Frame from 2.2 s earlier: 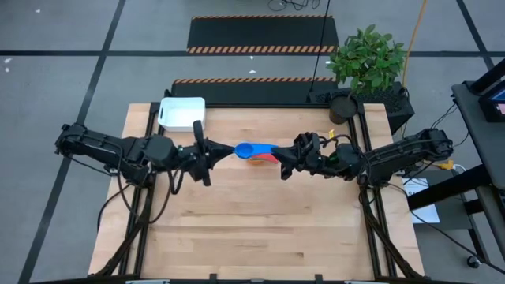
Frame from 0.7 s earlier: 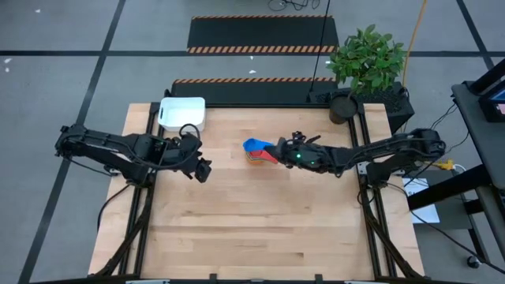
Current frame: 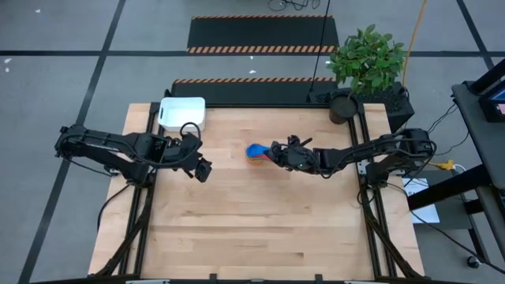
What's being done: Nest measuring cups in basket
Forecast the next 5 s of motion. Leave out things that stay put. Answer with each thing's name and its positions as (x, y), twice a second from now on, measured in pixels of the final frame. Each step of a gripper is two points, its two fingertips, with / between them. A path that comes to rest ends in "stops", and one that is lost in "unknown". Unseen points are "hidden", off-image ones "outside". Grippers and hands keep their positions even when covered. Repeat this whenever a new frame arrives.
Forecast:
robot's left gripper: (203, 156)/(212, 163) (203, 155)/(212, 163) (203, 155)/(212, 163) (203, 155)/(212, 163) (203, 155)/(212, 163) (203, 155)/(212, 163) (204, 155)/(212, 162) (220, 157)/(225, 165) (250, 149)/(251, 152) (245, 148)/(245, 149) (248, 145)/(248, 146)
robot's right gripper: (264, 152)/(264, 152) (265, 149)/(265, 149) (265, 150)/(266, 151) (266, 154)/(269, 156) (271, 156)/(277, 158) (279, 159)/(288, 161) (276, 162)/(284, 164) (284, 165)/(289, 170) stops

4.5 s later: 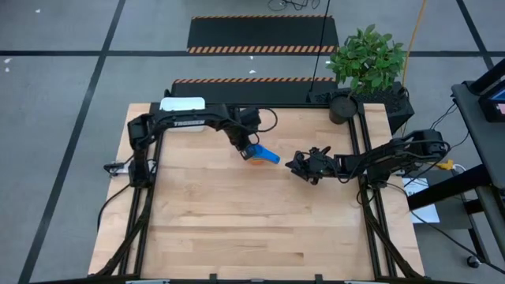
blue measuring cup: (262, 153) (262, 153) (261, 153) (258, 151) (255, 152) (254, 153) (254, 153) (253, 152) (250, 151) (248, 151) (251, 140)
red measuring cup: (261, 155) (261, 155) (261, 155) (258, 155) (255, 155) (254, 155) (254, 155) (253, 154) (250, 153) (248, 154) (251, 142)
orange measuring cup: (258, 157) (258, 157) (258, 157) (256, 157) (253, 157) (252, 158) (252, 158) (250, 157) (248, 157) (247, 158) (250, 147)
robot's left gripper: (245, 148)/(245, 149) (248, 145)/(248, 146) (249, 148)/(250, 148) (248, 147)/(249, 147) (244, 151)/(244, 152) (244, 152)/(245, 152) (244, 151)/(244, 151) (244, 151)/(244, 151) (242, 150)/(244, 152) (229, 146)/(234, 151) (213, 121)/(218, 125)
robot's right gripper: (285, 164)/(291, 170) (285, 164)/(290, 170) (285, 159)/(290, 166) (271, 158)/(276, 164) (266, 153)/(270, 162) (266, 152)/(270, 161) (258, 153)/(263, 161) (257, 150)/(261, 157) (257, 150)/(258, 153) (255, 151)/(256, 152) (253, 146)/(254, 148)

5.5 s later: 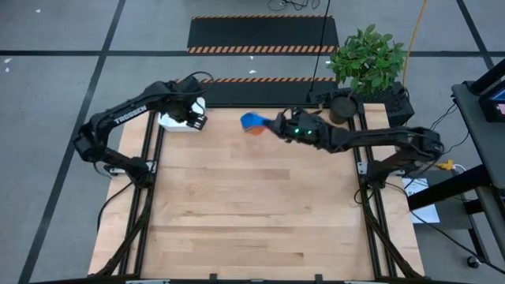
blue measuring cup: (256, 120) (265, 114) (265, 107) (264, 103) (264, 100) (259, 110) (244, 116) (229, 115) (228, 126) (229, 131) (227, 134)
red measuring cup: (256, 123) (265, 117) (265, 110) (264, 106) (264, 103) (259, 113) (244, 119) (229, 118) (229, 130) (230, 134) (228, 136)
orange measuring cup: (256, 127) (266, 121) (266, 114) (265, 110) (264, 107) (259, 117) (244, 123) (230, 123) (230, 134) (232, 138) (230, 139)
white plastic basket: (182, 114) (182, 114) (191, 123) (201, 132) (208, 137) (208, 137) (215, 137) (225, 135) (231, 130) stops
robot's left gripper: (186, 119)/(193, 122) (189, 123)/(203, 128) (205, 132)/(213, 137) (225, 143)/(232, 146) (187, 137)/(197, 140) (179, 140)/(189, 141) (193, 141)/(193, 141) (204, 136)/(204, 136) (213, 132)/(213, 132) stops
robot's right gripper: (261, 122)/(262, 124) (274, 113)/(276, 115) (274, 109)/(275, 111) (275, 102)/(275, 103) (274, 101)/(275, 102) (270, 110)/(270, 111) (261, 110)/(261, 111) (240, 115)/(241, 116) (234, 125)/(236, 126) (237, 128)/(239, 129) (237, 128)/(241, 130)

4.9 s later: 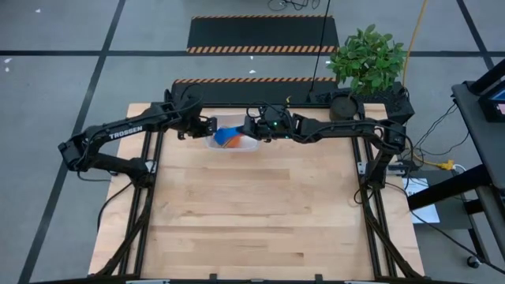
blue measuring cup: (227, 134) (224, 134) (221, 134) (217, 134) (209, 131) (203, 129) (204, 127) stops
red measuring cup: (229, 136) (225, 136) (220, 135) (215, 134) (208, 131) (201, 129) (203, 128) stops
orange measuring cup: (231, 140) (225, 138) (219, 136) (212, 134) (204, 131) (198, 129) stops
white plastic basket: (233, 133) (229, 131) (224, 128) (219, 126) (211, 123) (204, 121) stops
robot's left gripper: (212, 135)/(212, 135) (211, 138)/(211, 138) (208, 135)/(208, 135) (198, 126)/(198, 126) (184, 119)/(184, 119) (183, 122)/(183, 122) (182, 121)/(184, 121) (178, 119)/(187, 119) (179, 104)/(186, 104) (174, 102)/(175, 102) (177, 124)/(177, 124)
robot's right gripper: (237, 128)/(241, 130) (238, 126)/(243, 128) (242, 120)/(246, 122) (249, 111)/(253, 112) (255, 116)/(259, 118) (256, 118)/(260, 119) (255, 119)/(260, 120) (253, 120)/(257, 121) (231, 107)/(235, 109) (227, 120)/(227, 120) (224, 125)/(224, 125)

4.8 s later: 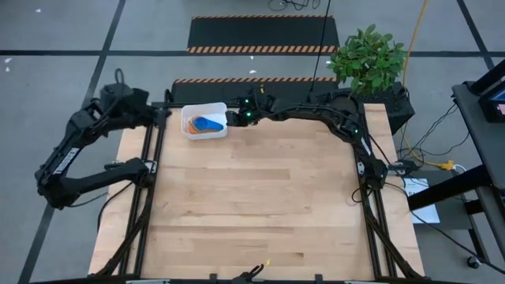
blue measuring cup: (206, 124) (206, 124) (206, 124) (206, 124) (202, 124) (194, 123) stops
red measuring cup: (204, 125) (204, 125) (204, 125) (204, 125) (200, 125) (193, 125) stops
robot's left gripper: (172, 112)/(172, 112) (185, 129)/(185, 129) (187, 133)/(187, 133) (191, 140)/(192, 140) (196, 147)/(197, 148) (201, 151)/(201, 152) (201, 158)/(201, 159) (200, 166)/(200, 167) (218, 184)/(218, 184) (215, 182)/(215, 183) (214, 179)/(214, 179)
robot's right gripper: (227, 124)/(227, 124) (221, 125)/(221, 125) (229, 119)/(229, 119) (233, 124)/(233, 124) (224, 123)/(224, 123) (219, 128)/(219, 128) (225, 149)/(225, 149) (258, 171)/(258, 171) (277, 171)/(277, 171) (292, 168)/(292, 168) (307, 164)/(307, 164)

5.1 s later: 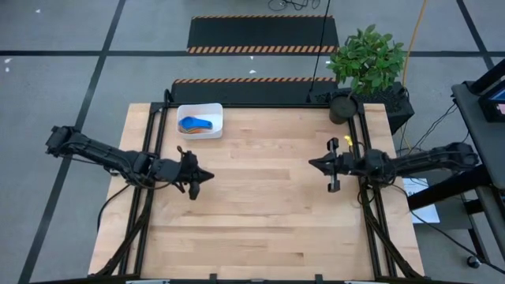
robot's left gripper: (214, 177)/(214, 177) (215, 174)/(215, 174) (215, 172)/(215, 172) (215, 170)/(215, 170) (215, 170)/(215, 170) (210, 169)/(210, 169) (203, 172)/(203, 172) (204, 183)/(204, 183) (202, 182)/(202, 182) (201, 166)/(201, 166) (198, 161)/(198, 161)
robot's right gripper: (308, 164)/(308, 164) (315, 154)/(315, 154) (316, 154)/(316, 154) (318, 163)/(318, 163) (314, 167)/(314, 167) stops

